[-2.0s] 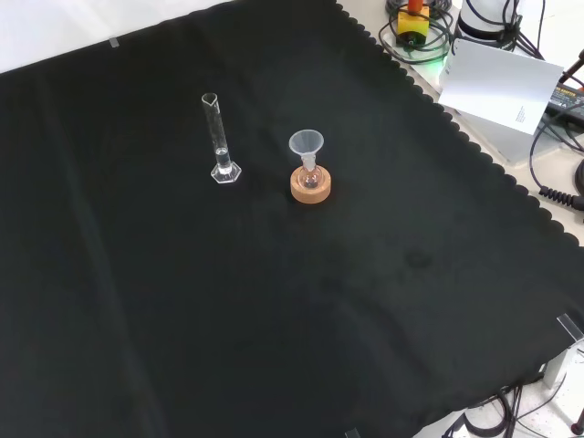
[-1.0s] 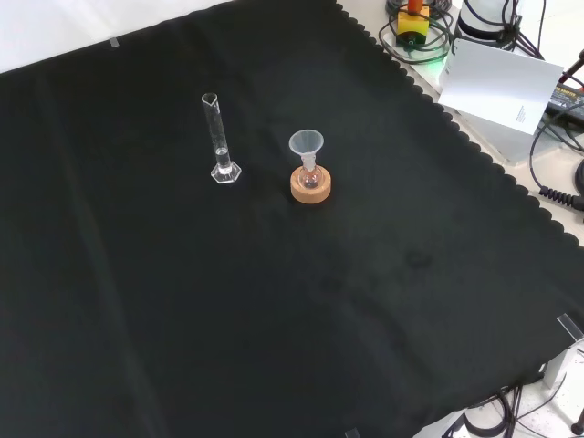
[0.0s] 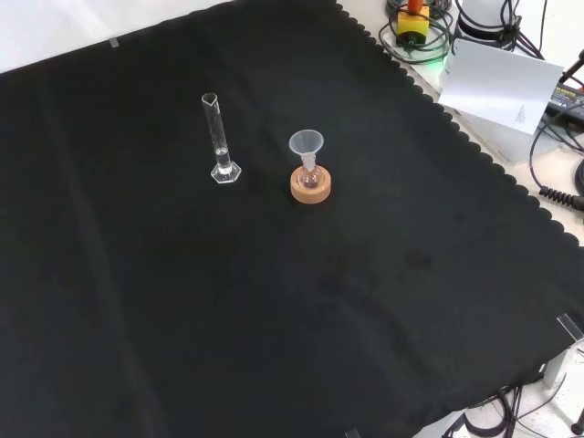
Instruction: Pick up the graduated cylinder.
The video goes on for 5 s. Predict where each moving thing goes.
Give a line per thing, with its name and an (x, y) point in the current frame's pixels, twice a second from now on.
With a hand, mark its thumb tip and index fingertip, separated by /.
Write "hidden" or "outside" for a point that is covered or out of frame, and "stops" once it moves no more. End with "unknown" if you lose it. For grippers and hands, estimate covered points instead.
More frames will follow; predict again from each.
robot hand: outside (239, 25)/(179, 19) (236, 34)/(180, 30) (235, 49)/(181, 47) (237, 69)/(183, 69) (240, 89)/(184, 91) (242, 105)/(187, 109) (242, 115)/(190, 121) (242, 126)/(193, 133) (241, 133)/(196, 141) (240, 137)/(199, 145)

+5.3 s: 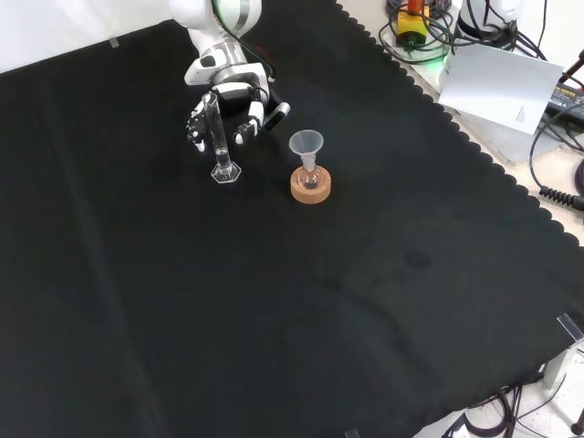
glass graduated cylinder: (219, 140) (219, 140) (220, 140) (221, 139) (225, 139) (222, 135) (221, 126) (230, 107) (251, 92) (274, 91) (293, 90)
robot hand: (239, 140)/(201, 148) (236, 139)/(203, 148) (233, 138)/(206, 148) (232, 138)/(208, 149) (236, 141)/(210, 150) (233, 137)/(208, 145) (232, 128)/(208, 136) (243, 110)/(218, 117) (265, 94)/(239, 102) (288, 93)/(261, 100) (307, 91)/(278, 99)

